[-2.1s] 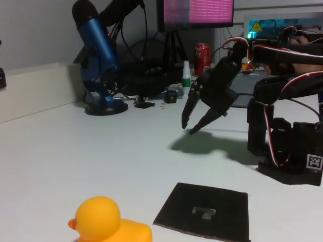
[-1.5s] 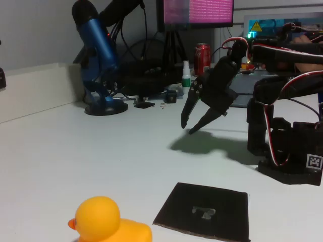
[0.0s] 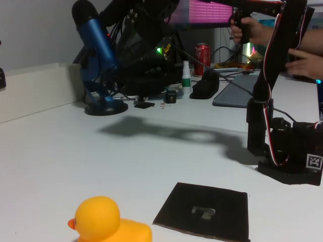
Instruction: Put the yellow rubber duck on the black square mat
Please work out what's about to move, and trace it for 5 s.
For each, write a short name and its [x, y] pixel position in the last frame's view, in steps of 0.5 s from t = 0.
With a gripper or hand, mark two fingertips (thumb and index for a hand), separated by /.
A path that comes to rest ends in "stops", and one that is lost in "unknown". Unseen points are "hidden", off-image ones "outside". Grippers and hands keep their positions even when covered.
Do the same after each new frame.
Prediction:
human hand on the left: [242, 21]/[233, 22] [253, 22]/[240, 25] [267, 27]/[256, 31] [271, 29]/[263, 33] [270, 28]/[261, 31] [261, 27]/[252, 30] [278, 28]/[271, 32] [294, 29]/[287, 34] [295, 30]/[287, 34] [293, 30]/[284, 33] [292, 30]/[284, 32]
human hand on the right: [289, 51]/[286, 65] [288, 67]/[286, 77] [296, 67]/[289, 78] [299, 67]/[292, 79] [300, 67]/[293, 79] [295, 66]/[290, 77] [294, 66]/[290, 76] [295, 66]/[292, 76] [296, 67]/[293, 77] [295, 67]/[292, 76] [294, 66]/[291, 76]
gripper: [118, 62]/[116, 59] [109, 72]/[105, 69] [127, 100]/[122, 98] [146, 110]/[143, 109] [130, 106]/[126, 104] [95, 92]/[91, 90] [93, 141]/[88, 140] [138, 169]/[134, 171] [137, 170]/[107, 183] [109, 158]/[71, 160] [121, 202]/[85, 221]

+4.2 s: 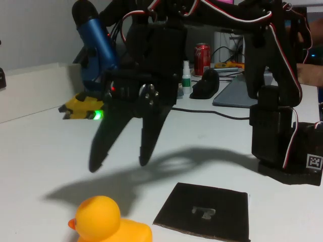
yellow rubber duck: [111, 234] [111, 234] [111, 234] [111, 234] [111, 234] [111, 234] [111, 234] [111, 234] [114, 232] [118, 229] [118, 226]
human hand on the left: [295, 30]/[287, 34] [292, 30]/[283, 33] [293, 30]/[285, 32] [296, 33]/[287, 36] [297, 35]/[286, 38] [293, 35]/[281, 37] [290, 35]/[278, 38] [290, 35]/[278, 38] [290, 35]/[277, 38] [290, 34]/[277, 38] [287, 32]/[273, 36]
gripper: [135, 169]/[102, 183] [113, 176]/[74, 186] [124, 201]/[89, 222] [133, 203]/[100, 226] [141, 212]/[112, 238] [122, 206]/[87, 228] [117, 213]/[81, 235] [116, 213]/[80, 235] [117, 215]/[97, 227] [117, 215]/[102, 224] [113, 212]/[98, 220]

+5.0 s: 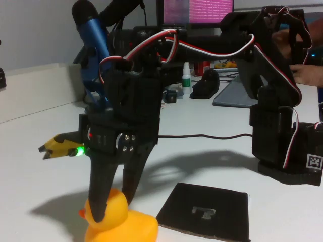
yellow rubber duck: [118, 226] [113, 194] [150, 156] [158, 144] [163, 121] [193, 115] [207, 156] [213, 174] [213, 175] [212, 176] [210, 181]
human hand on the left: [287, 32]/[273, 36] [290, 28]/[279, 31] [293, 21]/[285, 24] [295, 20]/[288, 21] outside outside outside outside outside outside outside
human hand on the right: [290, 67]/[289, 76] [293, 67]/[291, 76] [297, 67]/[294, 77] [295, 46]/[294, 54] [299, 38]/[292, 27] [304, 39]/[289, 30] [307, 45]/[298, 32] [309, 48]/[302, 34] stops
gripper: [113, 212]/[98, 220] [106, 177]/[90, 181] [147, 142]/[133, 145] [161, 134]/[148, 138] [162, 92]/[149, 89] [199, 100]/[189, 101] [215, 140]/[207, 147] [203, 158]/[194, 162] [205, 159]/[197, 164] [211, 162]/[203, 168] [211, 163]/[199, 171]

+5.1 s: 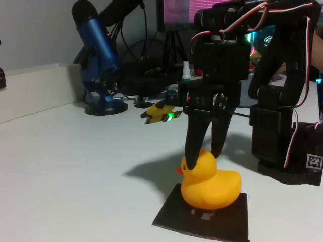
human hand on the left: outside outside [288, 37]/[277, 33] [281, 32]/[269, 25] [266, 28]/[259, 19] [265, 45]/[258, 43] [292, 43]/[289, 48] outside outside outside outside
human hand on the right: [310, 49]/[303, 34] [311, 55]/[304, 42] [312, 62]/[306, 50] [288, 50]/[282, 61] [288, 51]/[280, 62] [284, 61]/[284, 70] outside outside outside outside outside
gripper: [211, 162]/[197, 173] [211, 162]/[196, 172] [210, 130]/[196, 129] [192, 92]/[173, 78] [181, 70]/[163, 52] [173, 93]/[172, 91] [177, 111]/[177, 111] [178, 119]/[178, 118] [180, 123]/[180, 123] stops

